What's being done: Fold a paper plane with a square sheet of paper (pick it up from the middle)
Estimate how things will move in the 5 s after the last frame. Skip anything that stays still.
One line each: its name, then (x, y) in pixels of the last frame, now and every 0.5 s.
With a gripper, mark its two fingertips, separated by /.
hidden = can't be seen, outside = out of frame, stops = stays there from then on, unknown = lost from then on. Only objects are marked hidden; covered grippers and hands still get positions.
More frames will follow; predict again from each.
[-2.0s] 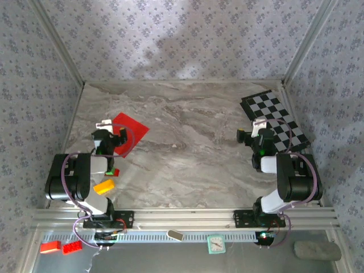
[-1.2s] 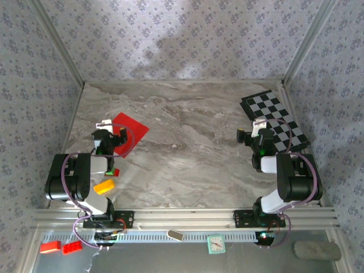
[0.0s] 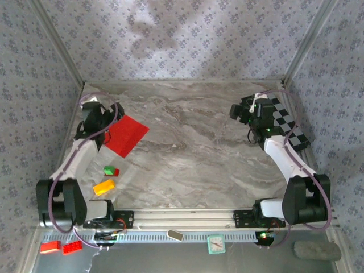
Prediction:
red square sheet of paper: (123, 135) (124, 135) (130, 137) (155, 146) (163, 150) (164, 150) (171, 152) (180, 156) stops
robot's left gripper: (100, 117)/(117, 107) (116, 133)/(130, 121) (129, 136)/(145, 129) (160, 147)/(177, 148) (150, 142)/(168, 136) (135, 148)/(152, 138) (139, 151)/(155, 141) (158, 153)/(176, 146) (172, 152)/(191, 150) (171, 155)/(189, 154) (172, 155)/(188, 155)
robot's right gripper: (235, 108)/(255, 112) (215, 118)/(231, 125) (211, 121)/(227, 128) (213, 121)/(229, 128) (189, 131)/(201, 134) (164, 135)/(174, 137) (175, 139)/(187, 143) (191, 136)/(205, 145) (217, 129)/(232, 141) stops

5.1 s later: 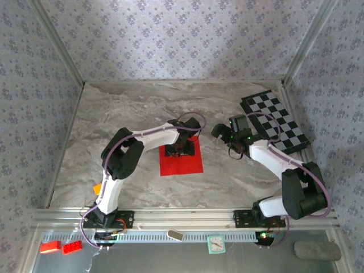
red square sheet of paper: (180, 155) (180, 155) (185, 148) (189, 145) (184, 151) (184, 152) (183, 152) (181, 153) stops
robot's left gripper: (172, 155)/(188, 155) (174, 155)/(186, 154) (180, 143)/(187, 141) (183, 144)/(189, 142) (176, 151)/(182, 149) (176, 152)/(181, 150) (172, 154)/(180, 150) (170, 156)/(179, 152) (169, 156)/(175, 153) stops
robot's right gripper: (216, 132)/(232, 143) (216, 132)/(231, 143) (215, 126)/(227, 137) (205, 129)/(213, 135) (190, 142)/(194, 145) (187, 149)/(189, 150) (187, 150)/(188, 151) (186, 149)/(188, 150) (192, 142)/(195, 144) (192, 143)/(196, 145) (191, 145)/(194, 147)

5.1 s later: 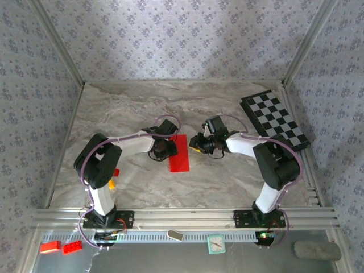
robot's left gripper: (169, 156)/(174, 154) (169, 156)/(174, 154) (169, 156)/(174, 154) (163, 149)/(170, 146) (177, 144)/(179, 143) (177, 152)/(178, 152) (174, 154)/(175, 154) (161, 152)/(162, 151) (175, 150)/(177, 150) (170, 150)/(172, 150) (166, 142)/(168, 141)
robot's right gripper: (190, 146)/(193, 148) (184, 150)/(186, 151) (183, 153)/(185, 154) (185, 153)/(186, 154) stops

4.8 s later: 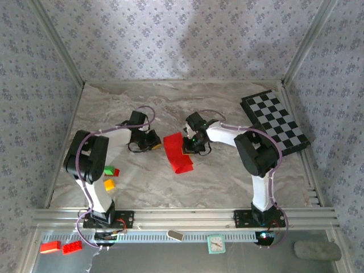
robot's left gripper: (159, 145)/(161, 144) (172, 148)/(173, 147) (164, 143)/(165, 142) (160, 136)/(161, 135) (169, 142)/(170, 141) (159, 133)/(161, 132) (171, 150)/(173, 148) (171, 159)/(173, 159) (164, 157)/(166, 156) (173, 161)/(175, 160) (165, 166)/(166, 166)

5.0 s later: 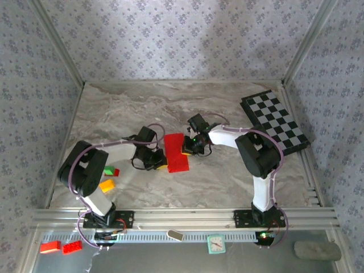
red square sheet of paper: (176, 152) (176, 152) (176, 152) (177, 153) (177, 153) (176, 151) (180, 147) (182, 145) stops
robot's left gripper: (166, 166)/(167, 166) (173, 162)/(174, 161) (170, 171)/(171, 170) (165, 173)/(167, 172) (173, 166)/(174, 165) (165, 173)/(166, 173) (168, 154)/(171, 152) (174, 145)/(178, 141) stops
robot's right gripper: (185, 153)/(185, 153) (185, 153)/(185, 153) (185, 153)/(185, 153) (185, 153)/(185, 153) (185, 153)/(185, 153) (185, 153)/(185, 153) (188, 145)/(189, 145) (191, 141)/(197, 143) (193, 148)/(199, 151) (189, 151)/(195, 154) (189, 154)/(195, 157)

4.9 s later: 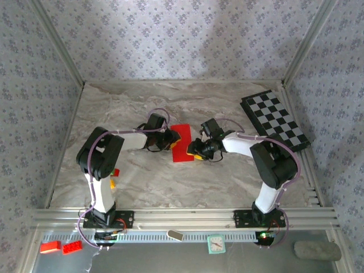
robot's right gripper: (189, 153)/(195, 156) (188, 154)/(193, 157) (188, 153)/(191, 155) (192, 155)/(193, 156) (194, 156)/(194, 156) (193, 155)/(193, 155) (182, 148)/(182, 148) stops

